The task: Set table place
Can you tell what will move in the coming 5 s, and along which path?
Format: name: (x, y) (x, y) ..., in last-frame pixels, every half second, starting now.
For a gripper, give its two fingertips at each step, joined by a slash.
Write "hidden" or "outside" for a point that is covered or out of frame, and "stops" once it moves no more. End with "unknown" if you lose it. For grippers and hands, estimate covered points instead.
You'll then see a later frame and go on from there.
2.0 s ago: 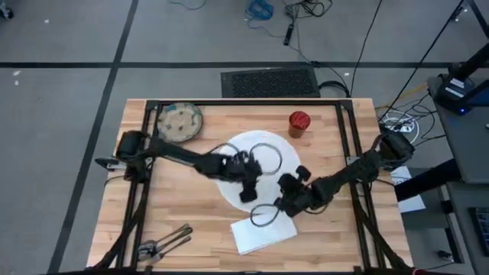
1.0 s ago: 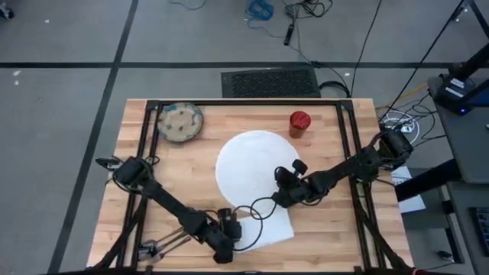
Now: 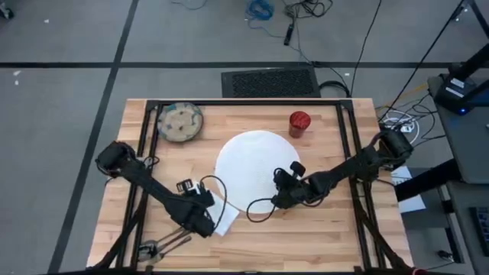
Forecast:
white folded napkin: (210, 209) (202, 201) (196, 194) (195, 189) (190, 178) (185, 175) stops
round white placemat: (258, 171) (258, 171) (258, 171) (258, 171) (258, 171) (258, 171) (258, 171) (258, 171) (255, 175) (254, 181) (254, 184)
left gripper: (202, 202)/(205, 205) (196, 196)/(199, 198) (191, 188)/(194, 190) (190, 183)/(193, 184) (187, 174)/(190, 175) (184, 171)/(187, 173) (181, 169)/(187, 171) (177, 165)/(188, 168) (177, 161)/(188, 164) (177, 161)/(188, 164) (181, 150)/(191, 156)
right gripper: (276, 185)/(275, 188) (277, 187)/(276, 190) (275, 186)/(274, 189) (272, 185)/(271, 187) (268, 183)/(267, 185) (268, 184)/(267, 187) (269, 186)/(268, 189) (270, 188)/(270, 191) (264, 193)/(264, 196) (264, 198)/(264, 201) (262, 194)/(261, 196)

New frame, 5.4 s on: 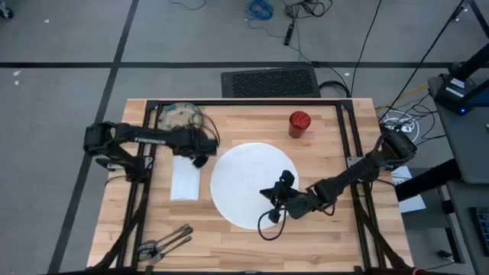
patterned ceramic plate: (180, 122) (180, 122) (180, 122) (181, 121) (180, 118) (184, 118) (217, 144) (239, 175) (250, 179) (255, 176) (259, 175)
left gripper: (184, 141)/(194, 149) (189, 126)/(197, 135) (189, 128)/(195, 137) (190, 130)/(193, 134) (190, 128)/(193, 131) (193, 131)/(195, 134) (214, 160)/(216, 163) (228, 193)/(230, 196) (239, 196)/(242, 199) (244, 193)/(246, 196) (247, 191)/(249, 194)
right gripper: (260, 190)/(259, 192) (261, 190)/(260, 192) (260, 189)/(259, 192) (261, 189)/(260, 192) (261, 189)/(261, 192) (261, 189)/(261, 192) (265, 188)/(264, 190) (275, 179)/(274, 182) (277, 181)/(276, 183) stops

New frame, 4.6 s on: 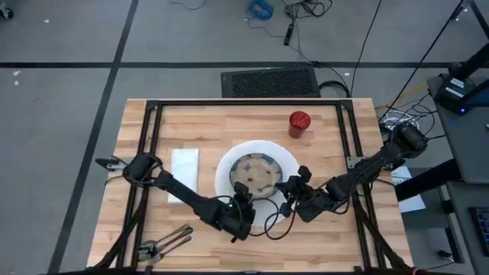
left gripper: (244, 192)/(247, 196) (248, 190)/(250, 193) (248, 189)/(251, 196) (249, 190)/(254, 202) (225, 183)/(231, 194) (200, 176)/(208, 186) (190, 186)/(198, 194) (177, 208)/(185, 219) (167, 222)/(174, 233) (162, 232)/(167, 242) (162, 236)/(166, 244)
right gripper: (275, 183)/(274, 186) (275, 183)/(274, 186) (274, 183)/(274, 186) (279, 187)/(278, 190) (280, 191)/(279, 194) (281, 195)/(280, 199) (282, 198)/(281, 201) (285, 200)/(284, 203) (280, 204)/(280, 207) stops

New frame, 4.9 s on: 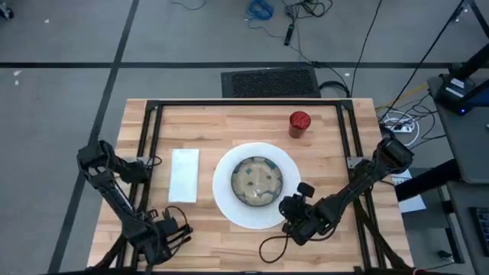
metal spoon: (164, 238) (164, 239) (166, 228) (200, 208) (220, 198) (229, 194) (229, 194) (235, 192) (259, 182) (292, 168) (317, 157)
left gripper: (161, 235)/(167, 244) (163, 238)/(164, 241) (164, 226)/(165, 230) (201, 206)/(202, 210) (222, 195)/(223, 199) (231, 192)/(232, 196) (231, 192)/(232, 196) (229, 189)/(231, 196) (217, 179)/(224, 196) (211, 177)/(216, 188) (212, 168)/(218, 177)
right gripper: (281, 205)/(280, 208) (281, 205)/(280, 208) (278, 205)/(277, 210) (270, 205)/(268, 212) (260, 198)/(258, 206) (251, 188)/(251, 196) (251, 188)/(251, 194) (254, 187)/(254, 191) (272, 181)/(272, 184) (305, 171)/(304, 174) (326, 157)/(325, 160)

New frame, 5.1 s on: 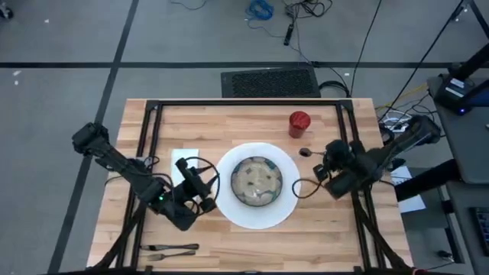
metal spoon: (322, 154) (333, 123) (334, 131) (335, 139) (324, 163) (331, 193) (329, 204) (309, 179) (315, 164) (326, 178) (322, 165)
left gripper: (213, 166)/(219, 175) (220, 163)/(226, 172) (219, 157)/(226, 165) (219, 151)/(225, 158) (218, 149)/(225, 156) (218, 149)/(225, 156) (219, 150)/(226, 157) (220, 153)/(226, 161) (222, 162)/(228, 169) stops
right gripper: (329, 154)/(329, 157) (340, 123)/(339, 126) (341, 130)/(340, 133) (342, 137)/(342, 141) (331, 159)/(332, 162) (331, 184)/(334, 186) (327, 195)/(330, 195) (311, 172)/(314, 174) (322, 163)/(321, 166) (334, 177)/(334, 180) (334, 167)/(332, 170)

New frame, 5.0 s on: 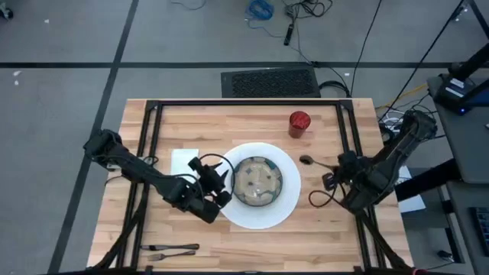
metal spoon: (322, 165) (329, 161) (325, 165) (322, 168) (319, 169) (319, 171) (320, 172) (319, 173) (319, 174) (321, 175) (324, 176)
right gripper: (334, 167)/(332, 170) (337, 167)/(335, 169) (331, 170)/(329, 172) (325, 174)/(323, 175) (322, 176)/(319, 176) (323, 177)/(318, 178) (324, 176)/(317, 177) (323, 175)/(317, 175) (323, 173)/(316, 173) (324, 173)/(318, 173) (325, 173)/(322, 173)

